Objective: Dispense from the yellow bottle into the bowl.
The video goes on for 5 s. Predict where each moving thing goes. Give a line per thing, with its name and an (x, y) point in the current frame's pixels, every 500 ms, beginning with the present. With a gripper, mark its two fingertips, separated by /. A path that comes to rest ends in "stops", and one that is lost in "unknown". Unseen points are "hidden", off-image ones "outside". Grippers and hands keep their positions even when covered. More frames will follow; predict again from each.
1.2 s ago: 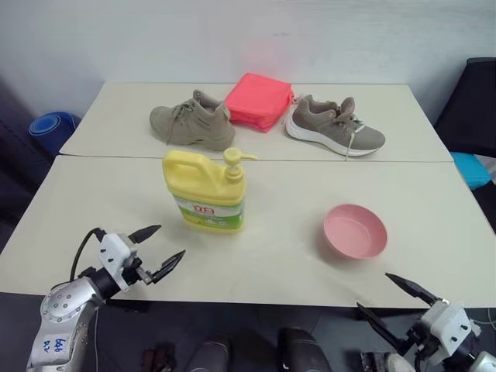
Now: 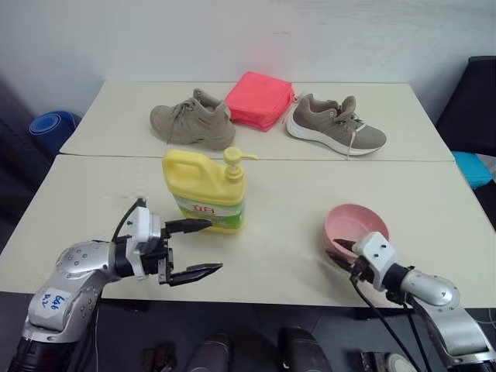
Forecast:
pink bowl: (356, 232) (341, 221) (323, 207) (323, 206) (336, 216) (333, 215) (332, 214) (326, 204) (302, 164) (279, 158) (273, 157)
left gripper: (212, 223)/(223, 265) (219, 183)/(224, 212) (226, 136)/(229, 150) (222, 149)/(222, 161) (211, 211)/(212, 243) (216, 212)/(220, 256) (216, 210)/(220, 253) (214, 183)/(221, 222) (222, 117)/(229, 135) (241, 134)/(242, 138) (241, 134)/(242, 138)
right gripper: (332, 239)/(325, 251) (326, 233)/(321, 240) (319, 224)/(315, 230) (323, 226)/(320, 232) (339, 229)/(332, 245) (337, 218)/(326, 250) (324, 224)/(316, 247) (317, 222)/(312, 230) (296, 190)/(292, 200) (277, 183)/(274, 194) (271, 181)/(267, 192)

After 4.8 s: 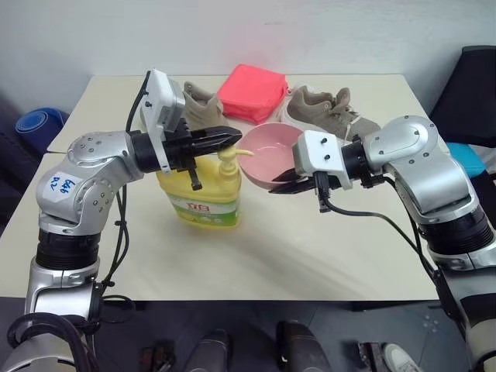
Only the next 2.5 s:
pink bowl: (274, 156) (272, 157) (277, 158) (290, 161) (330, 191) (349, 205)
left gripper: (241, 133)/(242, 136) (241, 139)/(241, 142) (232, 133)/(233, 137) (215, 115)/(215, 119) (174, 171)/(178, 183) (157, 205)/(167, 226)
right gripper: (272, 181)/(268, 191) (269, 181)/(265, 192) (273, 181)/(268, 191) (284, 181)/(279, 191) (323, 207)/(316, 215) (333, 219)/(332, 229)

